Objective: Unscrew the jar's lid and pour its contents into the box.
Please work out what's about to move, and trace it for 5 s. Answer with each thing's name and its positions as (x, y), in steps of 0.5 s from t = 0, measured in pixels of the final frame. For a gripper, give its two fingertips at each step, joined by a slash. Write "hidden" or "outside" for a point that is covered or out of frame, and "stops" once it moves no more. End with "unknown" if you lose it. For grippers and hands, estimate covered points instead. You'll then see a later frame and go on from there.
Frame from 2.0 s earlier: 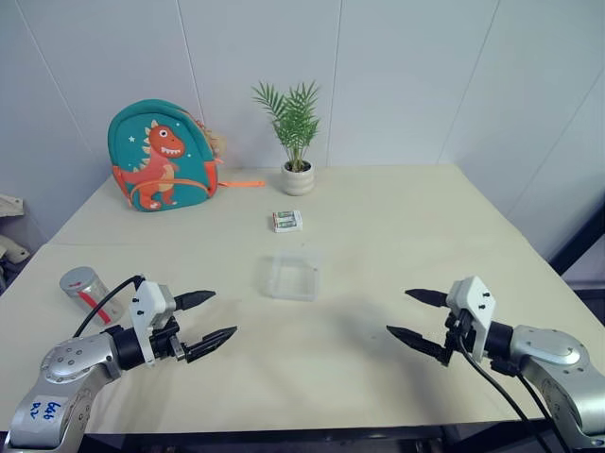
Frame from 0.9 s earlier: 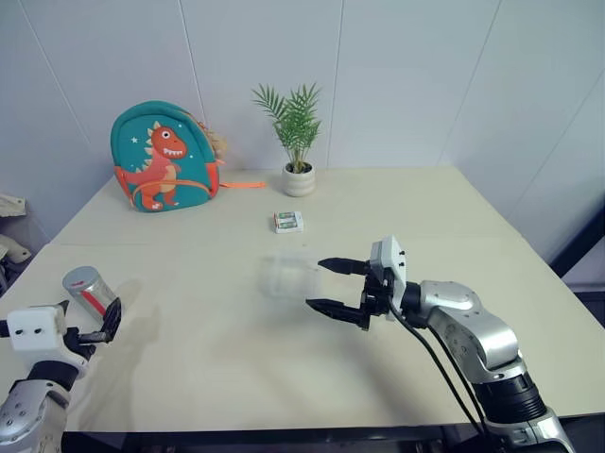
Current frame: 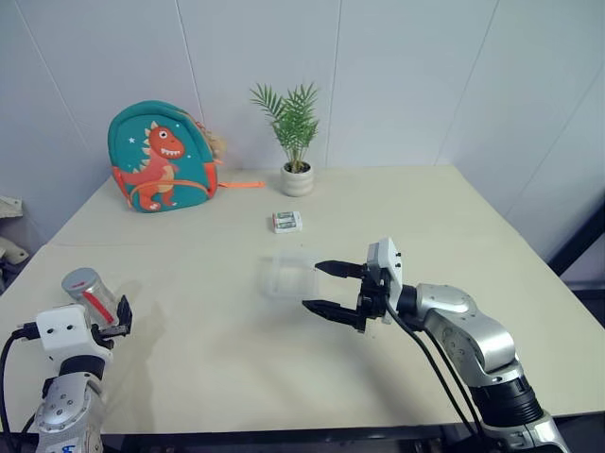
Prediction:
clear jar with red stripe: (95, 299) (95, 299) (95, 299) (95, 299) (106, 292) (165, 283) (275, 290) (303, 314) (305, 316) (305, 315) (309, 320)
grey jar lid with red mark: (78, 278) (78, 278) (78, 278) (78, 278) (91, 272) (156, 263) (270, 266) (302, 291) (304, 293) (305, 292) (312, 297)
left gripper: (73, 298)/(124, 294) (70, 295)/(123, 289) (69, 292)/(123, 285) (67, 292)/(121, 284) (85, 283)/(125, 280) (153, 275)/(182, 279) (281, 282)/(293, 297) (310, 301)/(319, 326) (312, 302)/(320, 327) (312, 302)/(320, 326) (316, 306)/(323, 331)
right gripper: (314, 265)/(302, 302) (314, 270)/(305, 308) (313, 275)/(308, 315) (308, 273)/(303, 313) (305, 271)/(299, 313) (319, 271)/(310, 313) (351, 268)/(335, 309) (311, 264)/(286, 301) (303, 274)/(281, 308) (301, 277)/(285, 301) (303, 282)/(294, 310)

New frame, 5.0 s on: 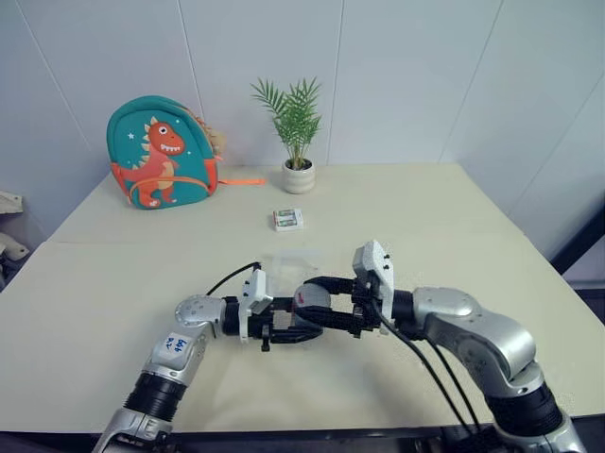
right gripper: (303, 282)/(294, 310) (299, 290)/(304, 327) (296, 280)/(301, 328) (306, 261)/(303, 307) (323, 260)/(318, 302) (340, 258)/(332, 296) (344, 257)/(335, 294) (307, 261)/(299, 301) (312, 258)/(303, 298) (348, 248)/(337, 281) (336, 253)/(324, 286)

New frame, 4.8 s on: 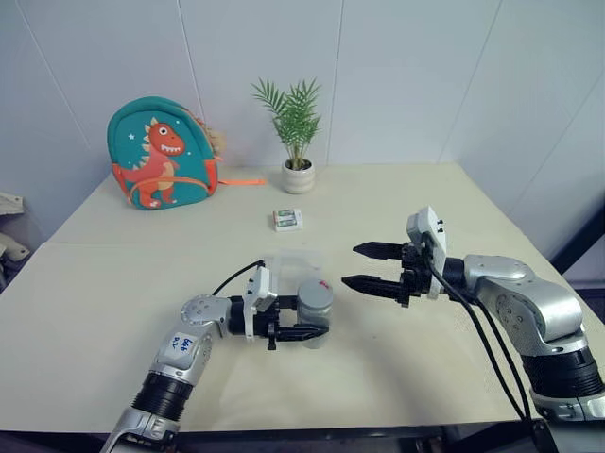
grey jar lid with red mark: (315, 293) (316, 293) (316, 290) (317, 289) (317, 290) (317, 290) (317, 289) (318, 289) (318, 290) (319, 289) (349, 292)
right gripper: (353, 248)/(341, 279) (310, 260)/(299, 296) (312, 262)/(302, 299) (324, 261)/(315, 298) (340, 253)/(329, 285) (322, 257)/(311, 292) (309, 262)/(298, 300) (319, 264)/(308, 302) (320, 259)/(312, 296) (310, 268)/(304, 306) (340, 276)/(331, 306)

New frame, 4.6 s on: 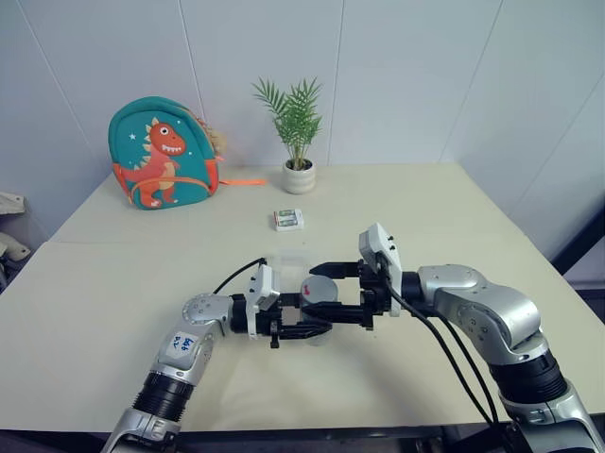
clear jar with red stripe: (318, 314) (313, 310) (309, 306) (304, 302) (298, 292) (270, 242) (262, 227) (258, 207) (255, 211) (253, 215) (218, 226)
grey jar lid with red mark: (320, 289) (357, 292) (394, 296) (430, 304) (430, 311) (431, 311) (435, 313) (438, 314) (438, 313) (437, 312) (434, 309)
left gripper: (324, 300)/(333, 327) (320, 297)/(328, 322) (315, 294)/(323, 317) (311, 292)/(320, 312) (302, 282)/(312, 301) (271, 233)/(286, 248) (261, 217)/(275, 235) (259, 193)/(267, 216) (256, 197)/(266, 219) (252, 202)/(264, 222) (207, 217)/(231, 228)
right gripper: (308, 271)/(302, 309) (348, 278)/(338, 306) (387, 284)/(374, 303) (425, 295)/(410, 305) (431, 284)/(404, 300) (396, 239)/(379, 279) (379, 243)/(364, 283) (368, 245)/(354, 284) (367, 242)/(351, 278) (366, 240)/(348, 271) (361, 239)/(343, 271)

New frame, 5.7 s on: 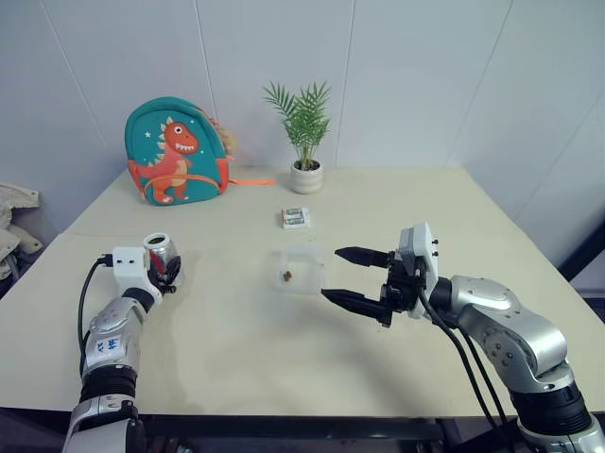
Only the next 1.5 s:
left gripper: (148, 256)/(179, 256) (140, 271)/(185, 275) (130, 290)/(168, 297) (214, 260)/(233, 297)
right gripper: (335, 252)/(320, 291) (330, 259)/(320, 302) (340, 260)/(329, 304) (394, 265)/(381, 307)

